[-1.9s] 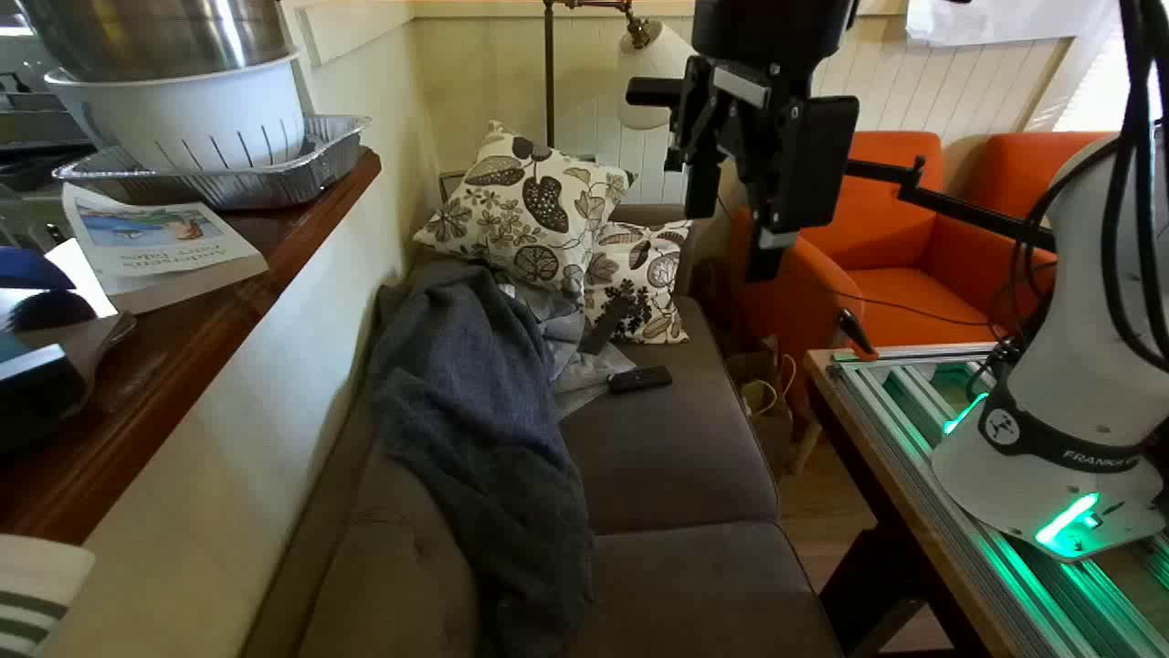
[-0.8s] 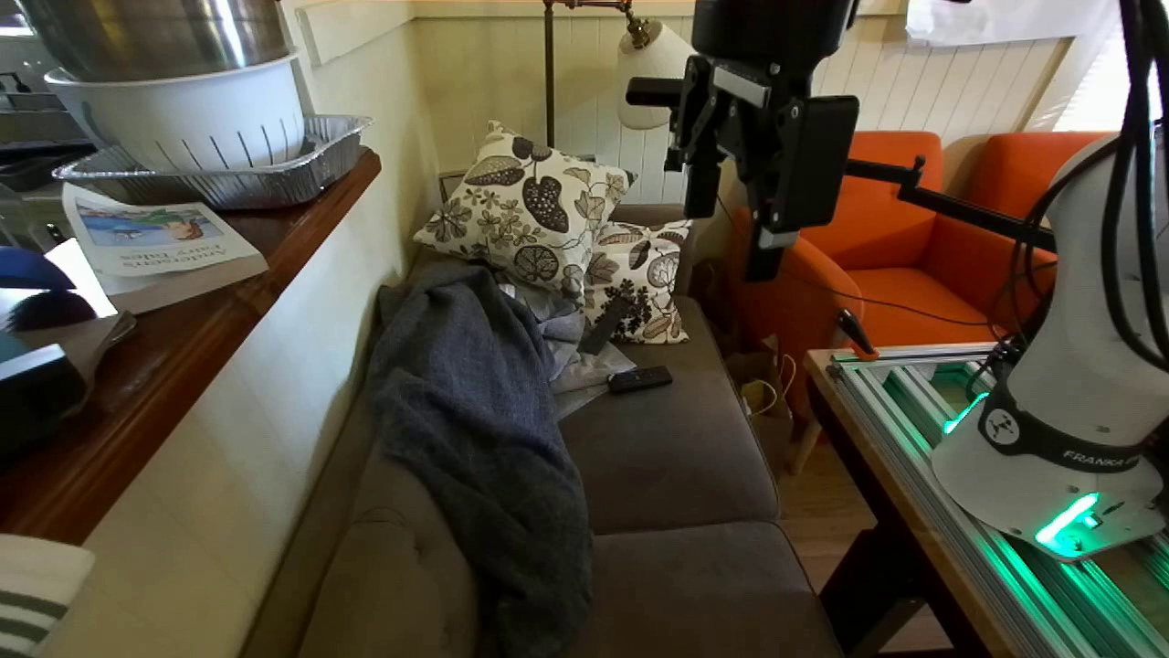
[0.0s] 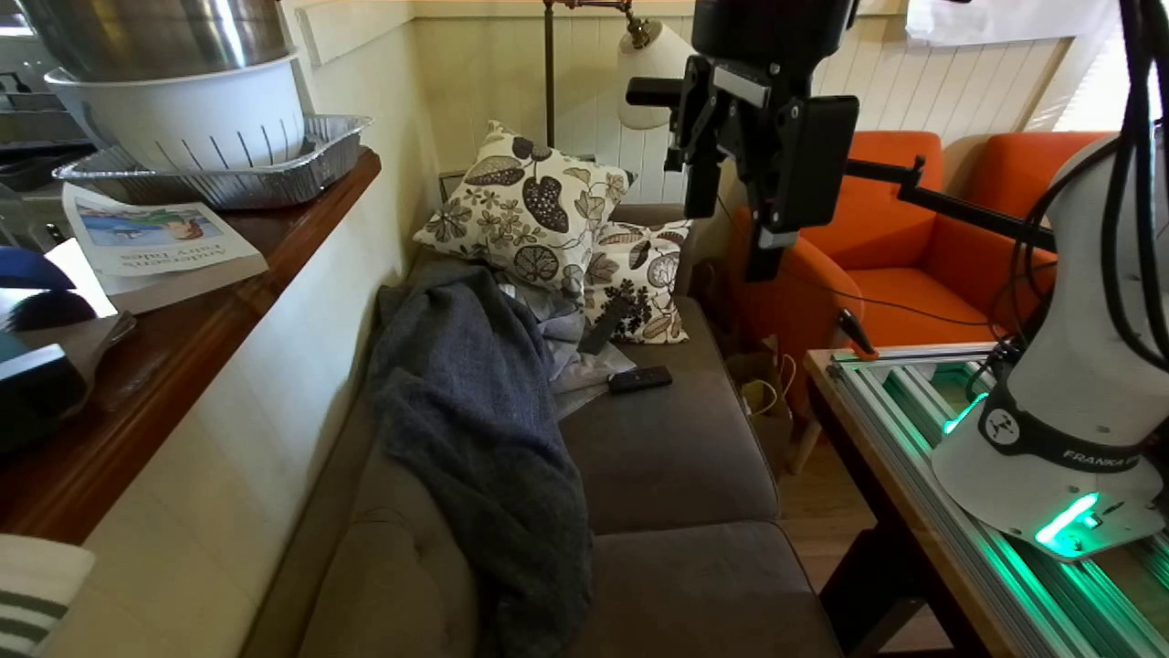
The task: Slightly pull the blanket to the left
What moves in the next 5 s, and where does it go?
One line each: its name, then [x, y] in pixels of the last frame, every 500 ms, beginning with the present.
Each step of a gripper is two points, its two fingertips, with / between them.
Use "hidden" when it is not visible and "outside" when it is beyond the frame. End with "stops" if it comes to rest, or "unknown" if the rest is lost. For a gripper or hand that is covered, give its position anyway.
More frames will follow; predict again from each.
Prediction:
gripper: [701, 217]/[754, 276] [618, 361]/[609, 431] [573, 465]/[544, 526] [564, 462]/[534, 522] [540, 503]/[510, 559] [495, 512]/[468, 560] [493, 512]/[466, 560] [495, 479]/[471, 521] [496, 493]/[475, 533] [486, 506]/[477, 524] [480, 510]/[479, 512]

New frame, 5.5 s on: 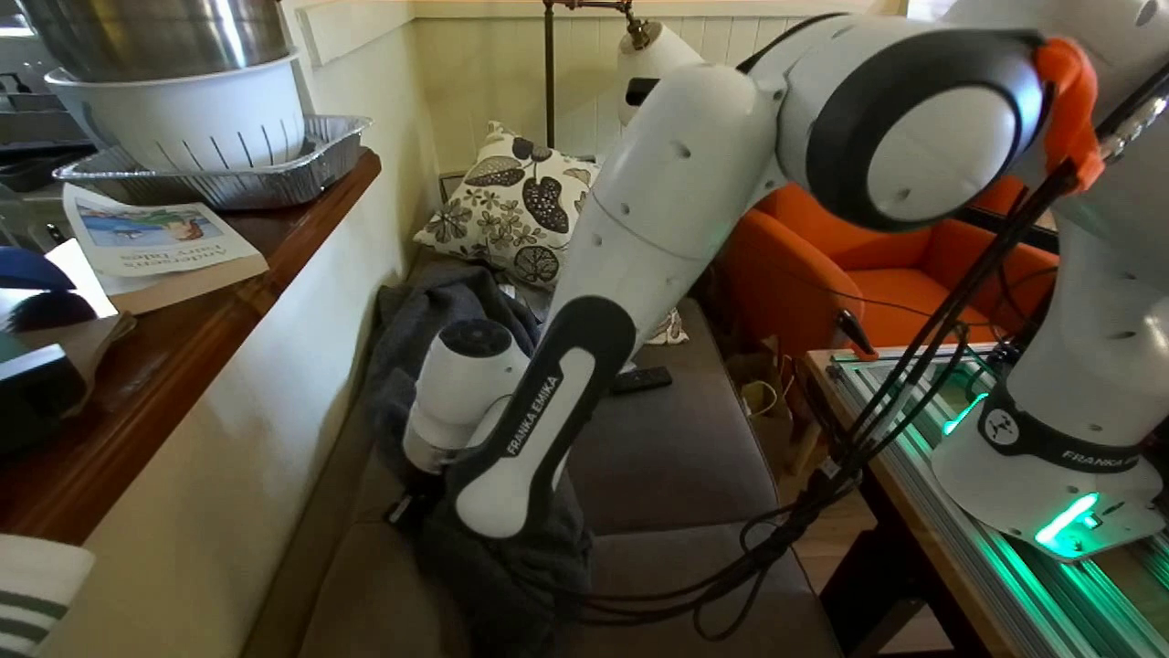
dark grey blanket: [479, 451] [449, 470] [432, 483] [424, 488] [420, 490] [410, 495] stops
gripper: [420, 523]/[418, 524] [295, 559]/[292, 560] [260, 618]/[257, 619] [286, 653]/[283, 655] [281, 656]/outside outside outside outside outside outside outside

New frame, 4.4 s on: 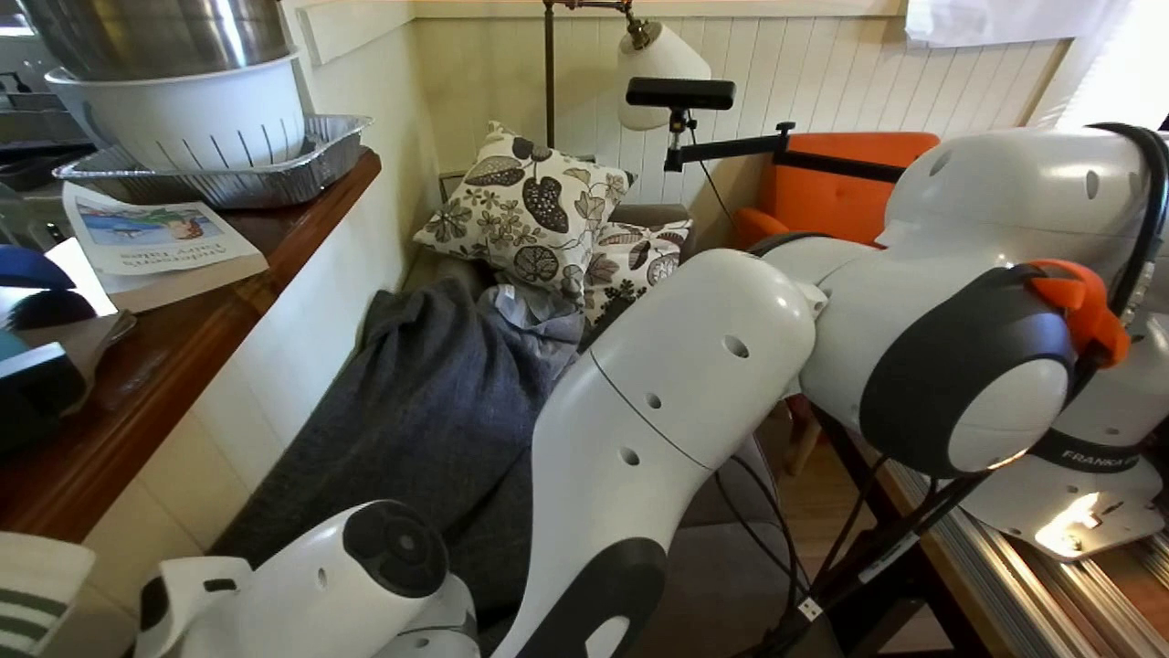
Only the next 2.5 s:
gripper: outside outside outside [179, 578]/outside [285, 506]/[277, 593] [361, 421]/[340, 504]

